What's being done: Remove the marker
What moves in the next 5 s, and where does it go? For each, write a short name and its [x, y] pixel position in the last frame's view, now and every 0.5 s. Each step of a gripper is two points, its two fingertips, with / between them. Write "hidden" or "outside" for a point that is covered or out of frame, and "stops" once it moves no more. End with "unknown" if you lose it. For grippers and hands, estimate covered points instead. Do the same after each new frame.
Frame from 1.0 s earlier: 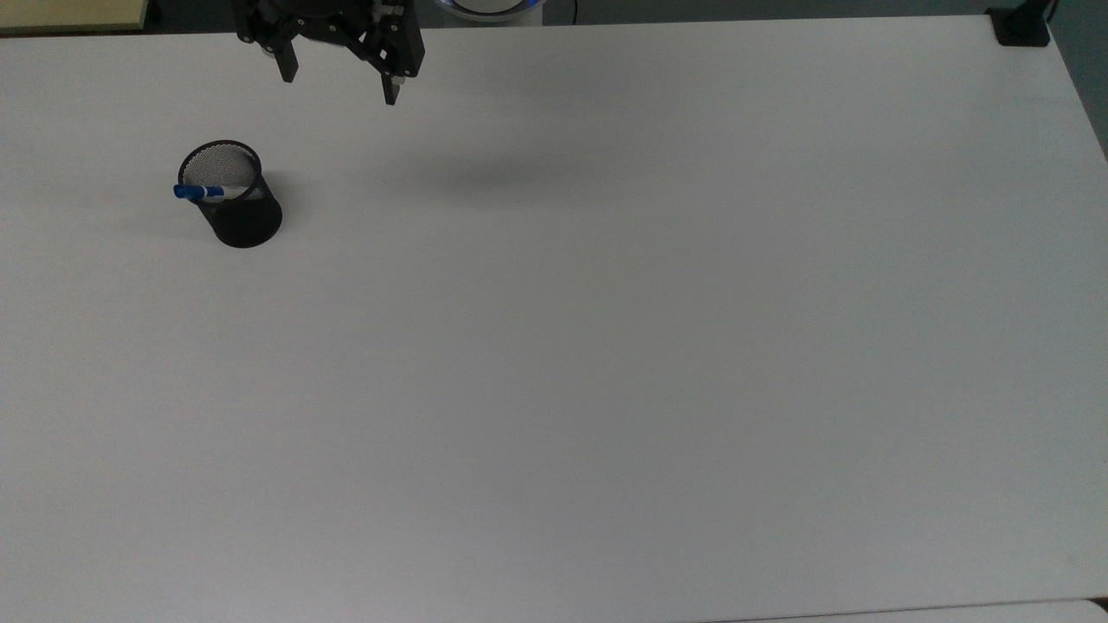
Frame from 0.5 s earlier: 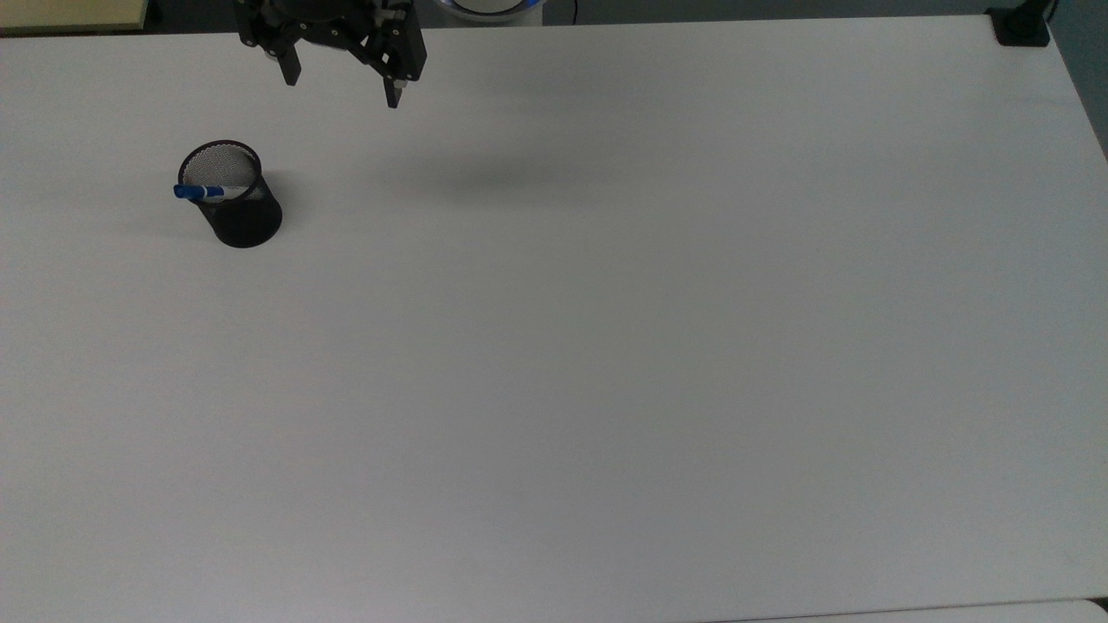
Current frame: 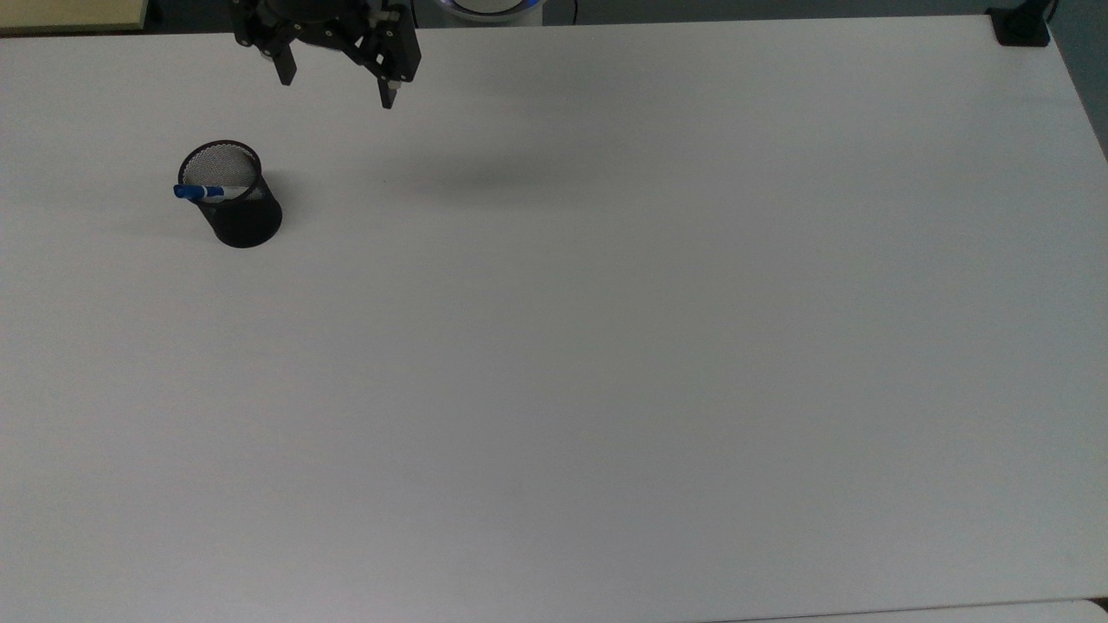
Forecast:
blue and white marker: [216, 192] [216, 192] [216, 192] [216, 192] [214, 193] [204, 179] [210, 140] hidden [445, 239] stops
gripper: [294, 81]/[384, 100] [174, 111]/[253, 143] [147, 170]/[215, 204] [168, 197]/[216, 219] [186, 209]/[200, 214] [153, 190]/[168, 196] [181, 141]/[198, 146] [367, 220]/[383, 222] [426, 279]/[450, 281] [402, 282]/[470, 288] [327, 184]/[415, 199]

